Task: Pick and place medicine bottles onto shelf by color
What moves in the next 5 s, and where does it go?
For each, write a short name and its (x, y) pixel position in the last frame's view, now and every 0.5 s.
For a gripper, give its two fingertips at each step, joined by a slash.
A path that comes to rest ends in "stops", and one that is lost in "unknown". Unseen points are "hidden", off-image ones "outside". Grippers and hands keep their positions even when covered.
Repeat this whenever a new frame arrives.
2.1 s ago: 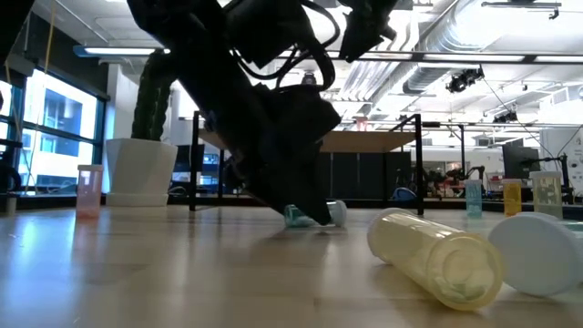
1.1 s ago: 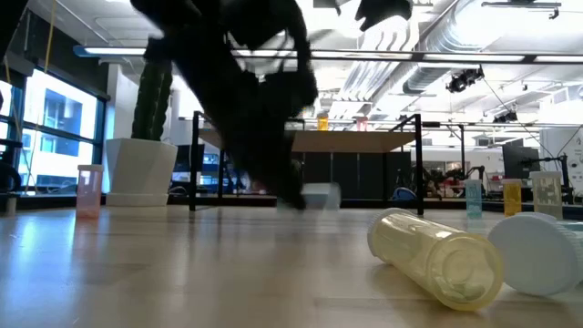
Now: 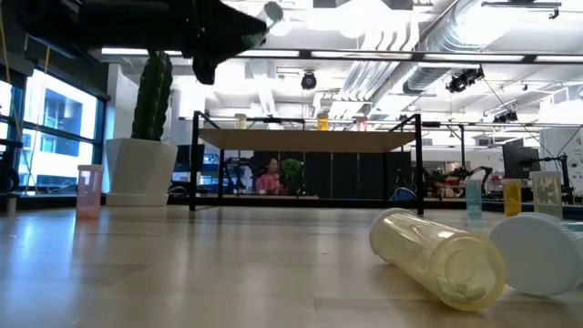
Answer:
teal medicine bottle: (261, 26) (261, 12) (260, 4) (260, 2) (260, 2) (261, 6) (271, 32) (295, 56) (301, 51) (292, 66) (284, 90)
robot's left gripper: (266, 35)/(266, 26) (265, 4)/outside (265, 7)/outside (265, 4)/outside (264, 8)/(265, 0) (264, 12)/(265, 3) (250, 55)/(260, 48) (228, 67)/(238, 66) (227, 70)/(235, 63) (223, 87)/(230, 81) (222, 90)/(229, 85)
robot's right gripper: outside outside outside outside outside outside (274, 22)/(276, 27) (296, 51)/(299, 54) (301, 40)/(305, 43) (293, 56)/(296, 59) (283, 82)/(287, 85)

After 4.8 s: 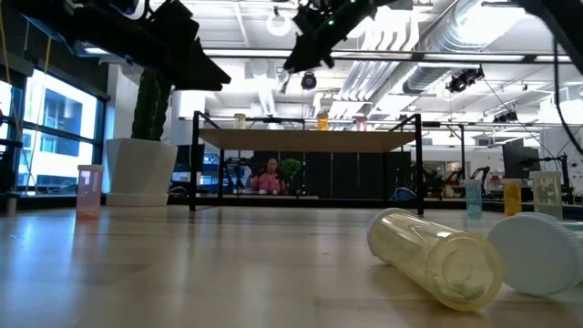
teal medicine bottle: (285, 79) (283, 107) (281, 118) (283, 122) stops
robot's left gripper: (223, 87)/(230, 82) (221, 91)/(229, 86) (221, 91)/(229, 85) (221, 91)/(229, 85) (221, 91)/(229, 85) (221, 93)/(228, 87) (218, 98)/(225, 93) (206, 88)/(212, 83) (200, 86)/(204, 80) stops
robot's right gripper: (284, 70)/(288, 73) (281, 96)/(285, 99) (280, 111)/(283, 113) (280, 117)/(284, 119) (280, 117)/(285, 120) (279, 110)/(284, 113) (291, 70)/(295, 76) (312, 66)/(313, 75) (330, 54)/(330, 65) (386, 66)/(386, 75) (482, 66)/(482, 79)

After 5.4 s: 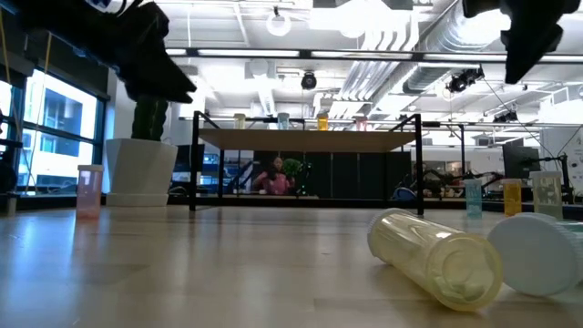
pink medicine bottle: (89, 191) (89, 191) (89, 191) (89, 191) (89, 191) (89, 191) (89, 191) (89, 191) (117, 157) (197, 108) (257, 77)
robot's left gripper: (192, 102)/(194, 92) (141, 117)/(138, 106) (76, 134)/(66, 121) (55, 172)/(49, 166) (67, 196)/(69, 200) (80, 203)/(88, 208) (90, 202)/(99, 208) (94, 203)/(98, 206) (114, 178)/(115, 181) (204, 126)/(203, 126) (265, 98)/(264, 94)
robot's right gripper: (512, 72)/(512, 84) (497, 76)/(497, 86) (490, 72)/(491, 83) (490, 72)/(490, 83) (481, 67)/(481, 79) (479, 65)/(478, 77) (478, 64)/(478, 76) (472, 57)/(471, 71) (427, 8)/(422, 27) outside/(369, 10) outside/(314, 15)

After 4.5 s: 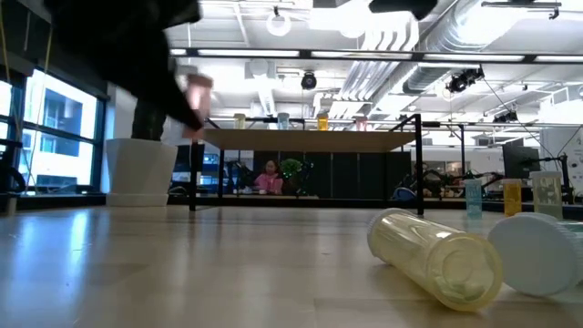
pink medicine bottle: (197, 108) (257, 77) (262, 83) (272, 71) (273, 72) (273, 72) (283, 69) (324, 21) (358, 2) (380, 3) (376, 70)
robot's left gripper: (204, 126)/(203, 126) (265, 98)/(264, 94) (268, 103)/(269, 100) (279, 90)/(280, 85) (280, 89)/(281, 85) (281, 89)/(282, 85) (280, 90)/(285, 81) (281, 82)/(285, 71) (263, 35)/(264, 20) (230, 18)/(235, 15) (224, 25)/(231, 24)
robot's right gripper: outside/(369, 10) outside/(314, 15) (269, 24)/(268, 38) (263, 38)/(263, 54) (264, 42)/(264, 54) (264, 45)/(264, 54) (272, 48)/(272, 56) (318, 3)/(319, 10) outside (368, 4)/(373, 7) (370, 68)/(374, 71)

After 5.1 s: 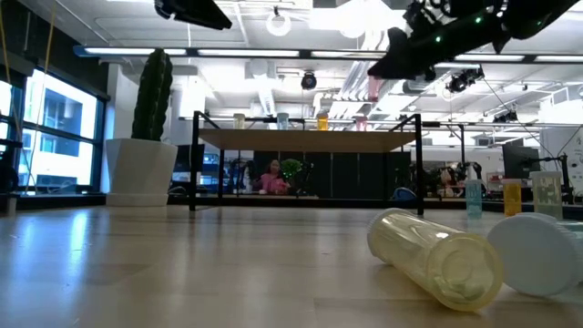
pink medicine bottle: (375, 84) (366, 116) (368, 120) stops
robot's left gripper: (223, 27)/(230, 27) (220, 37)/(227, 39) (222, 40)/(228, 41) (222, 40)/(228, 41) (222, 41)/(228, 41) (220, 44)/(227, 44) (218, 49)/(224, 49) (217, 50)/(223, 51) (220, 50)/(225, 49) (215, 59)/(218, 59) (213, 61)/(216, 61)
robot's right gripper: (367, 76)/(372, 78) (359, 107)/(364, 108) (360, 112)/(366, 113) (360, 112)/(366, 114) (359, 111)/(368, 113) (368, 89)/(376, 92) (396, 84)/(402, 90) (441, 93)/(448, 97) (477, 116)/(493, 120) (495, 132)/(515, 134) (502, 147)/(522, 147)

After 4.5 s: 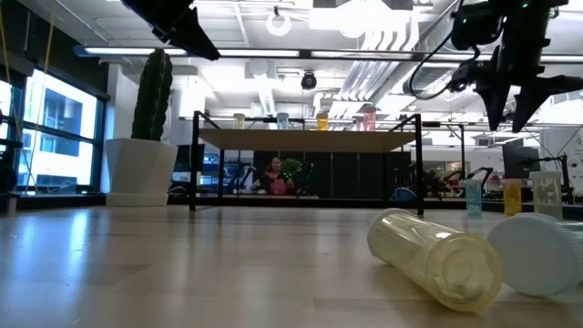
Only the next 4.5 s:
orange medicine bottle: (512, 198) (512, 198) (512, 198) (512, 198) (510, 200) (505, 208) stops
robot's right gripper: (495, 132)/(515, 134) (502, 147)/(522, 147) (503, 144)/(523, 144) (510, 169)/(532, 171) (505, 180)/(526, 183) (503, 182)/(524, 185) (492, 178)/(507, 182) (502, 187)/(520, 189) (490, 178)/(507, 180) (462, 164)/(478, 167)

